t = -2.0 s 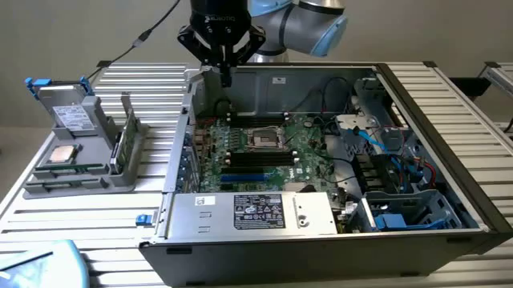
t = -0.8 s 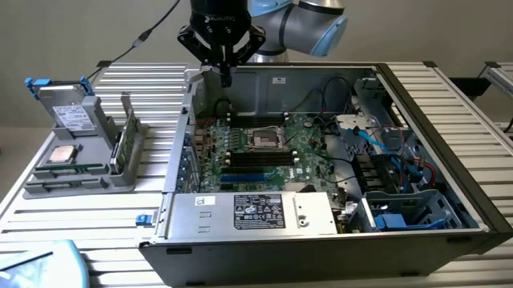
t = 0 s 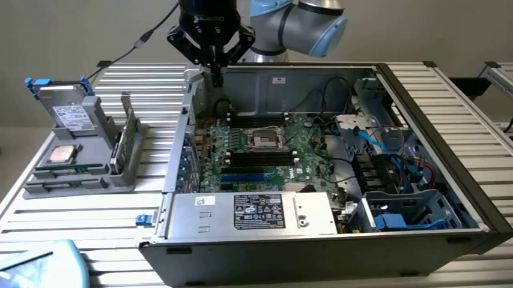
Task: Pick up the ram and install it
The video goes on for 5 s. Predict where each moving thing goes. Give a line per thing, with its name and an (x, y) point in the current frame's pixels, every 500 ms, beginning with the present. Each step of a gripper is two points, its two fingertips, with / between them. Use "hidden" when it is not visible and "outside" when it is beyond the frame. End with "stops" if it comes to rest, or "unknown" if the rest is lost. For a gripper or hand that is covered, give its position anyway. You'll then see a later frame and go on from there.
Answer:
gripper: (218, 83)/(218, 83) (208, 83)/(208, 83) (196, 84)/(196, 84) (182, 84)/(182, 84) (169, 84)/(169, 84) (155, 85)/(155, 85) (141, 85)/(141, 85) (127, 86)/(127, 86) (112, 87)/(112, 87) (97, 90)/(97, 90) (84, 92)/(84, 92)

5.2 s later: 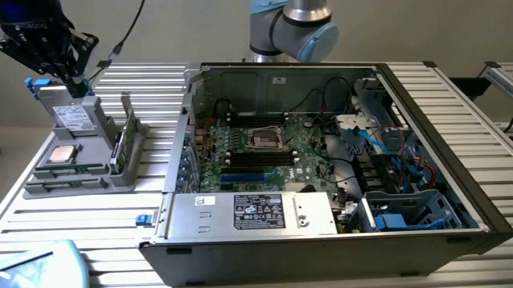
gripper: (81, 93)/(81, 93) (76, 95)/(76, 95) (73, 97)/(73, 97) (71, 99)/(71, 99) (67, 102)/(67, 102) (62, 104)/(61, 104) (57, 107)/(57, 107) (55, 111)/(55, 111) (54, 115)/(53, 114) (53, 118)/(52, 118) (52, 123)/(52, 123)

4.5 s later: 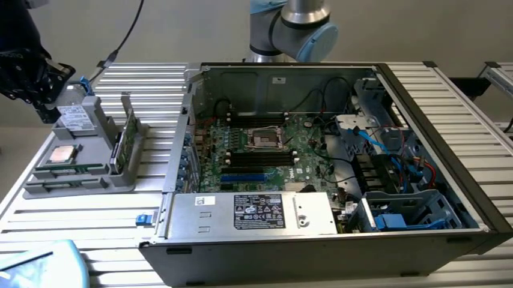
gripper: (53, 118)/(52, 118) (52, 123)/(52, 123) (51, 127)/(51, 127) (49, 130)/(49, 130) (49, 133)/(49, 133) (50, 136)/(50, 136) (51, 139)/(51, 139) (53, 142)/(52, 142) stops

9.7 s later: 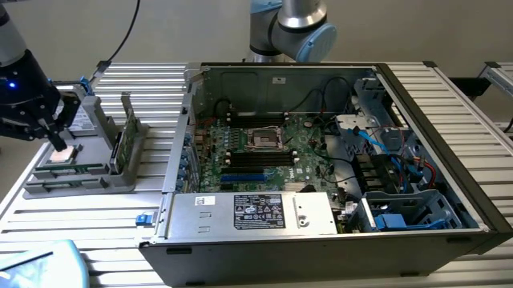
gripper: (60, 146)/(60, 146) (61, 148)/(61, 148) (62, 149)/(61, 149) (62, 151)/(62, 151) (63, 152)/(63, 152) (63, 154)/(63, 154) (63, 154)/(63, 155) stops

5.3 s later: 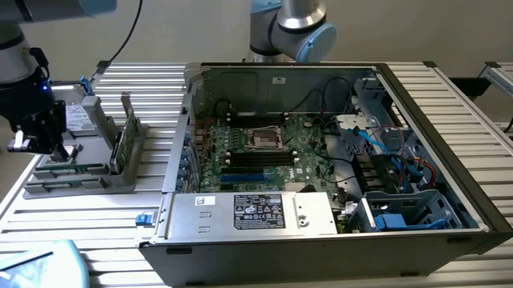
gripper: (60, 158)/(60, 158) (59, 159)/(59, 159) (58, 160)/(58, 160) (60, 156)/(56, 164) (62, 156)/(57, 167) (64, 159)/(59, 170) (65, 162)/(61, 173) (66, 165)/(61, 176) (66, 168)/(62, 179) (68, 171)/(65, 182) (70, 174)/(67, 184)

